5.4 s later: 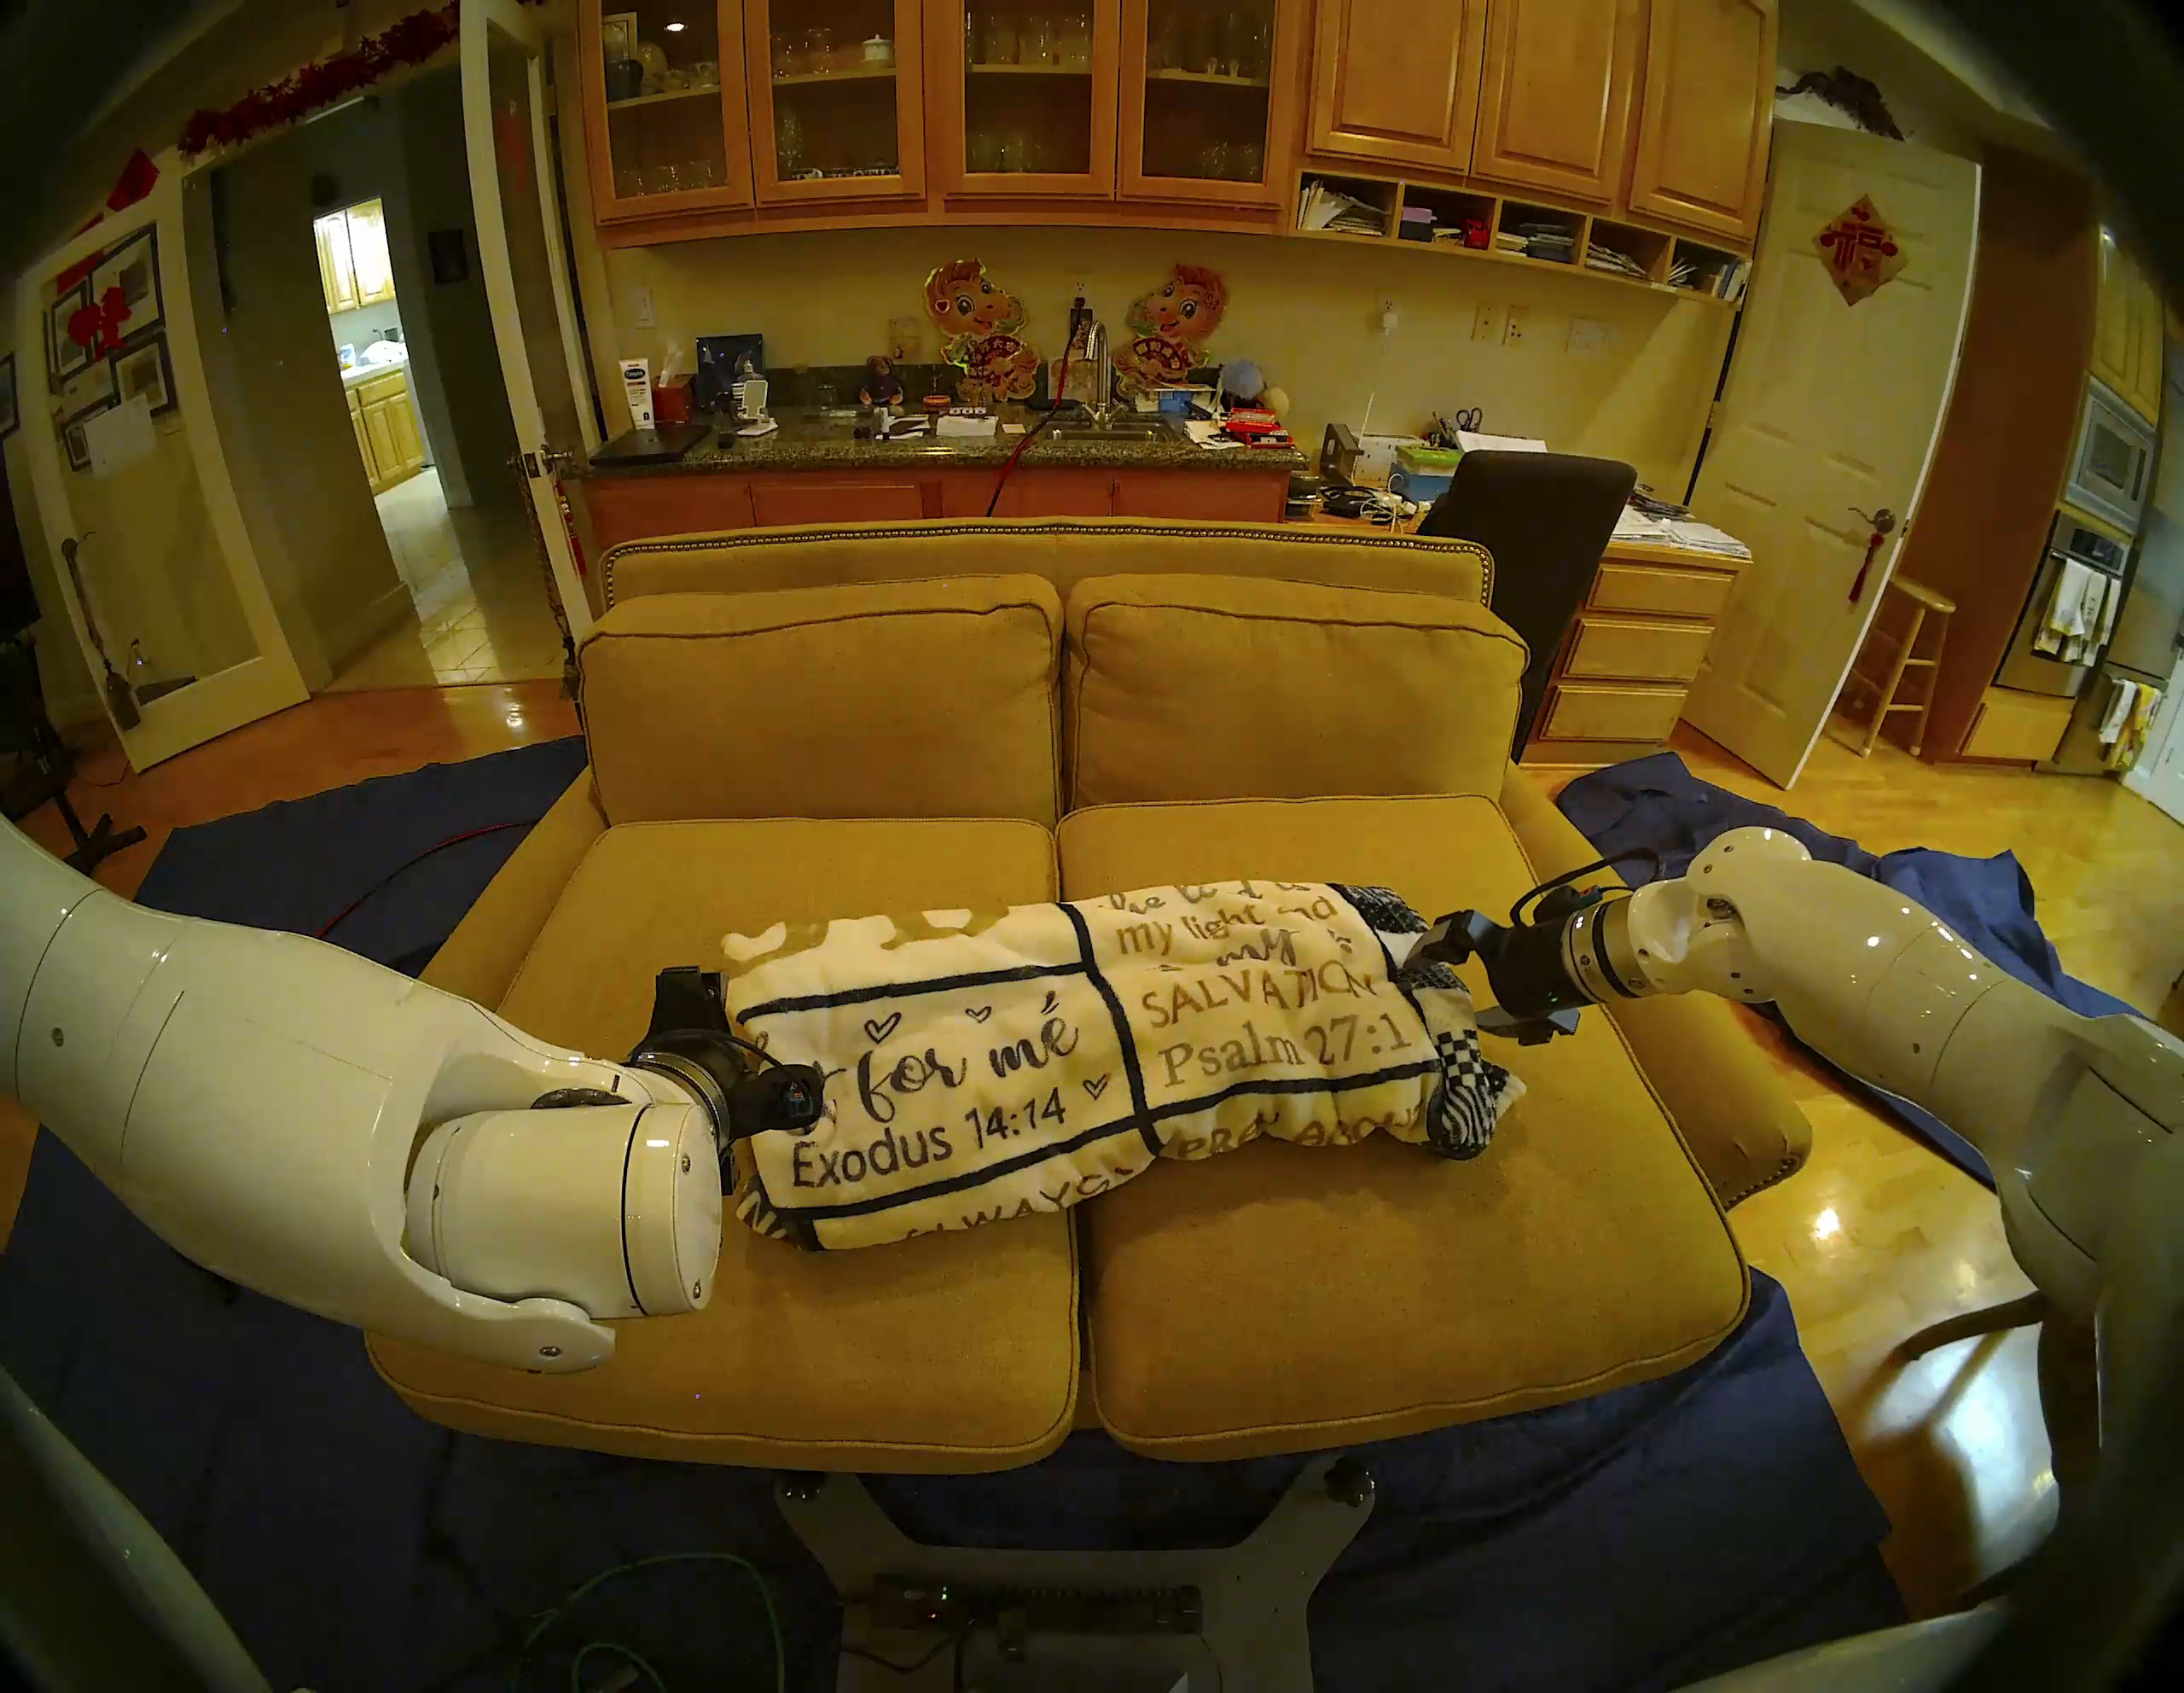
white blanket with printed text: (1099, 1051) (1099, 1055) (1095, 1058) (1081, 1061) (1071, 1062) (1076, 1053) (1117, 1040) (1189, 1022) (1225, 1010) (1218, 1007) (1191, 1017)
robot's right gripper: (1494, 1005)/(1440, 952) (1482, 1062)/(1430, 1006) (1455, 1099)/(1413, 1030) (1419, 1120)/(1379, 1048) (1359, 1126)/(1349, 1107) (1377, 1059)/(1370, 1042) (1451, 931)/(1445, 916) (1539, 865)/(1534, 851) (1560, 829)/(1555, 816) (1525, 817)/(1519, 805) (1427, 884)/(1421, 873)

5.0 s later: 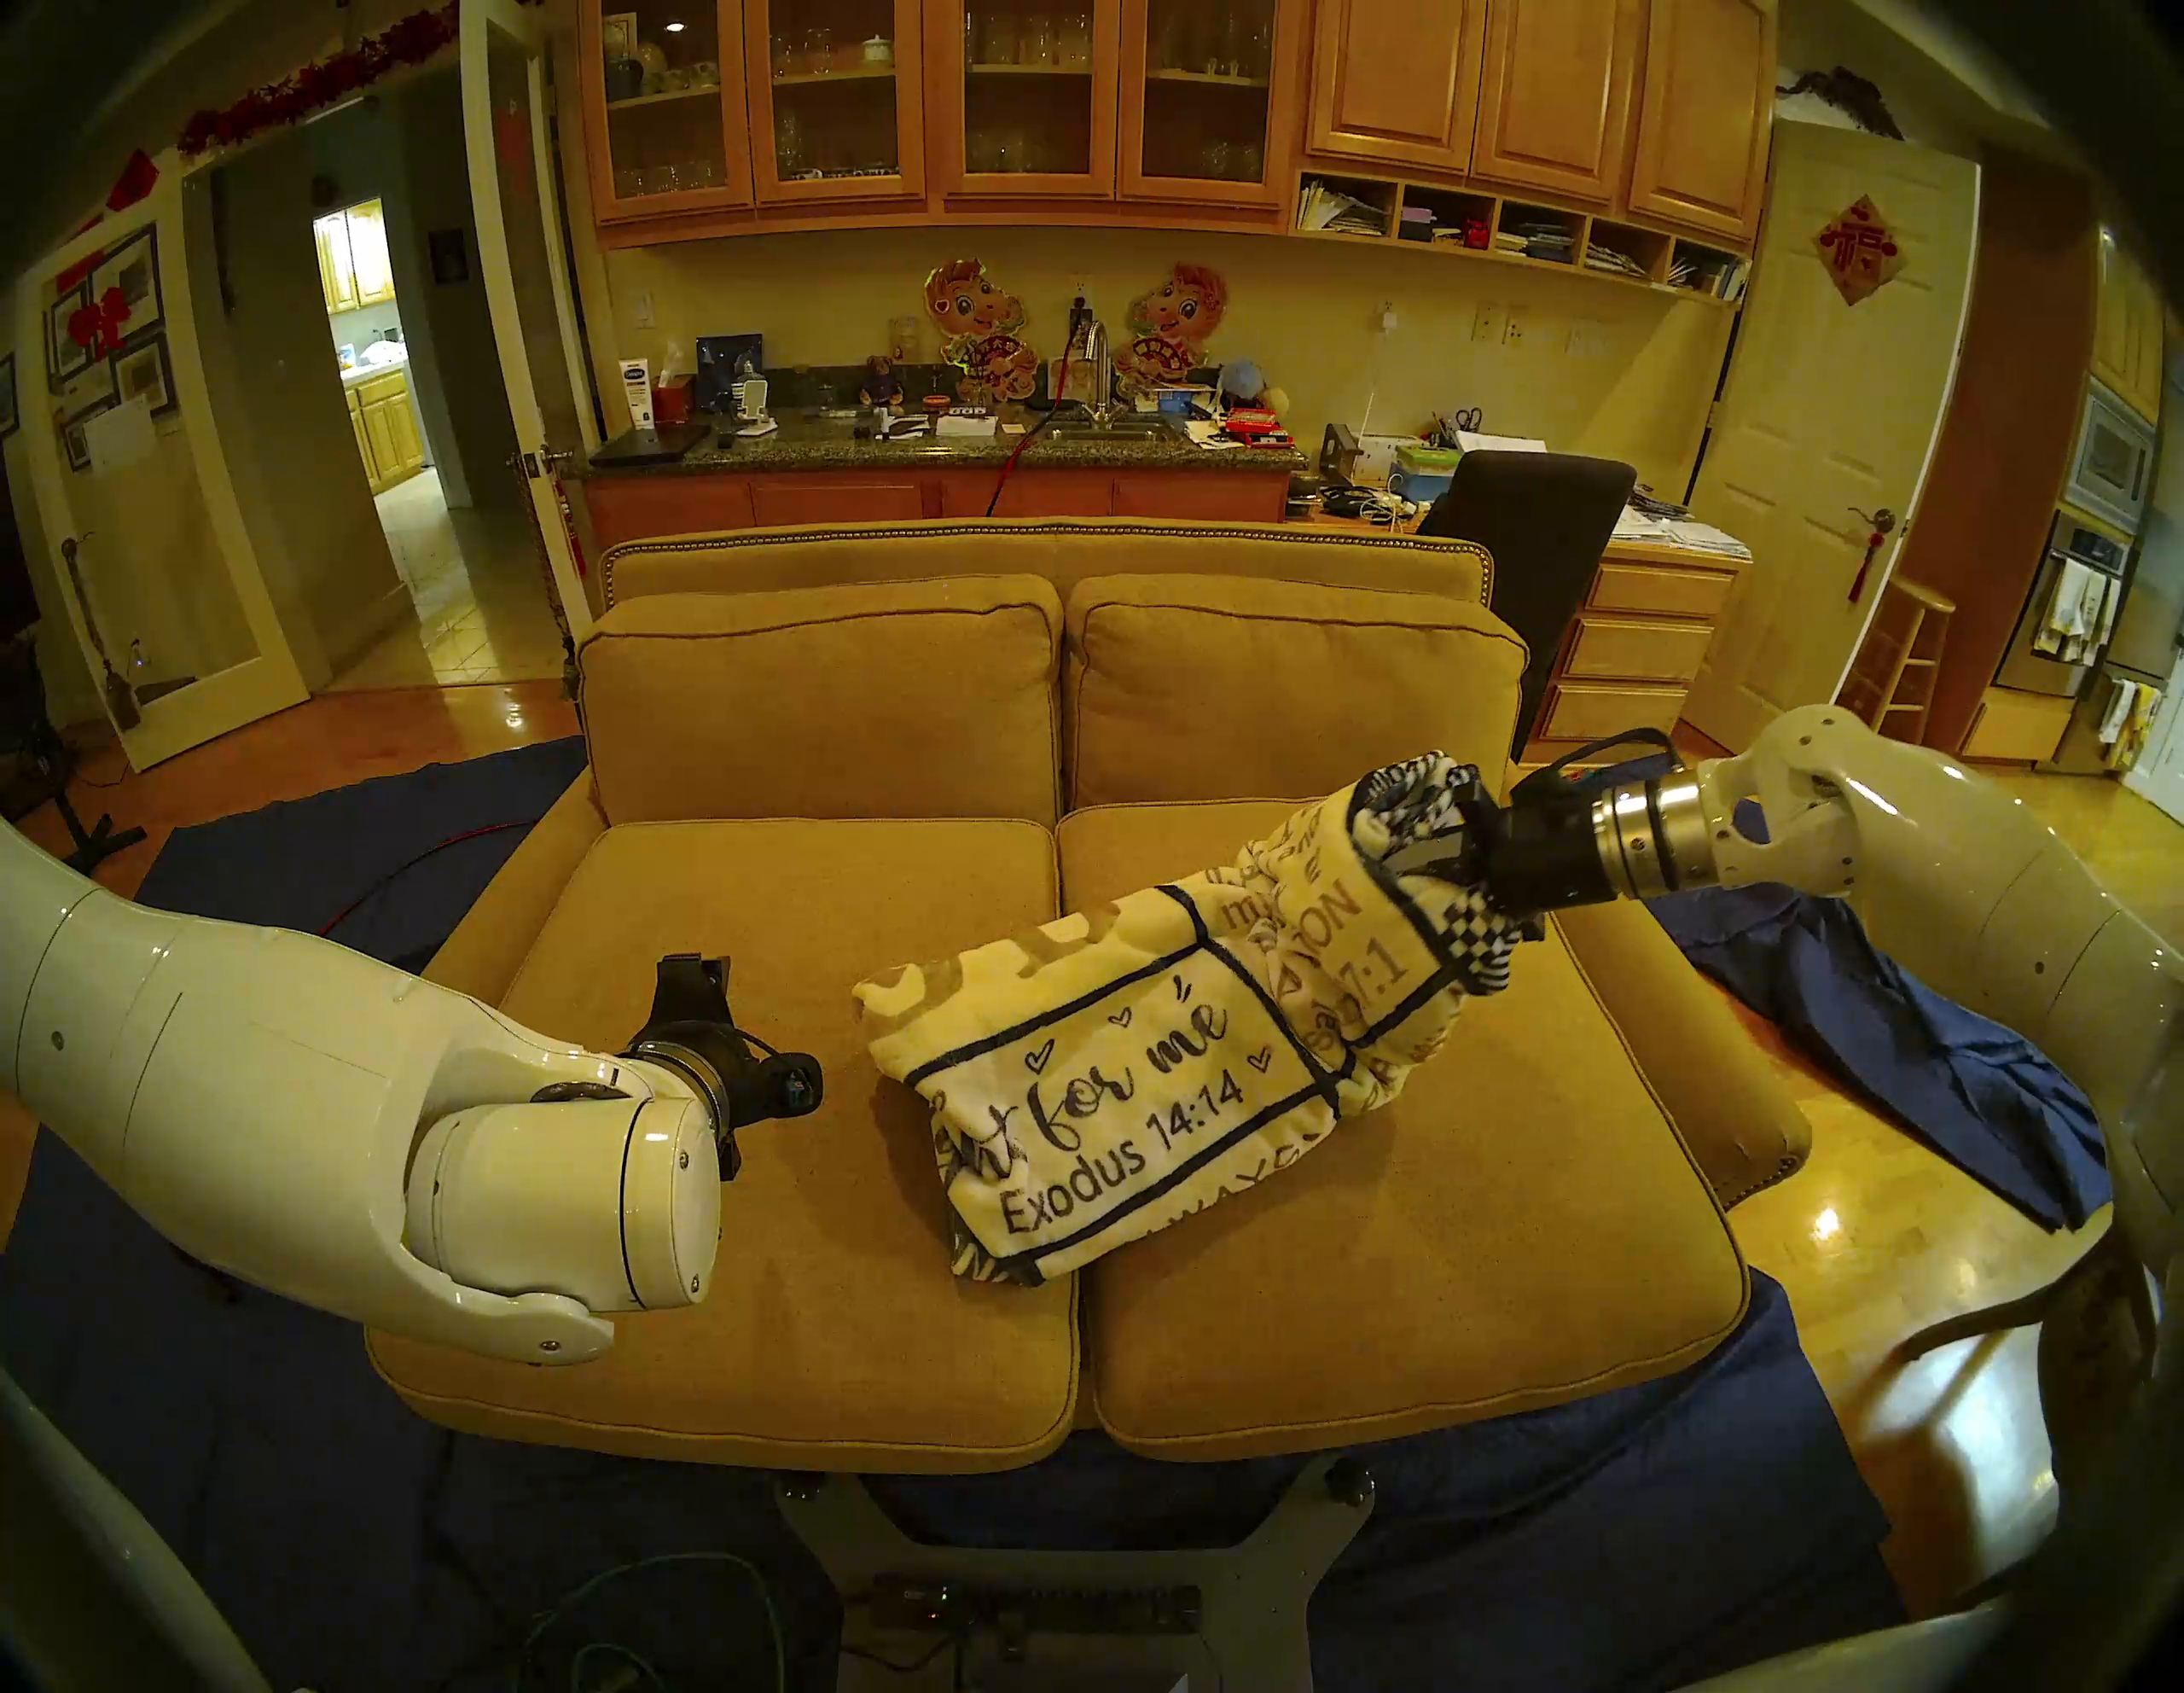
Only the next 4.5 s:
white blanket with printed text: (1191, 1017) (1133, 1031) (1087, 1067) (1056, 1090) (1056, 1073) stops
robot's right gripper: (1427, 884)/(1421, 873) (1272, 926)/(1266, 915) (1132, 1071)/(1125, 1062) (1026, 1217)/(1016, 1210) (1001, 1076)/(990, 1070) (1025, 1033)/(1013, 1028) (1027, 1111)/(1013, 1110) (1043, 1085)/(1017, 1076) (1086, 1112)/(1020, 1077) (1167, 1011)/(1134, 970)

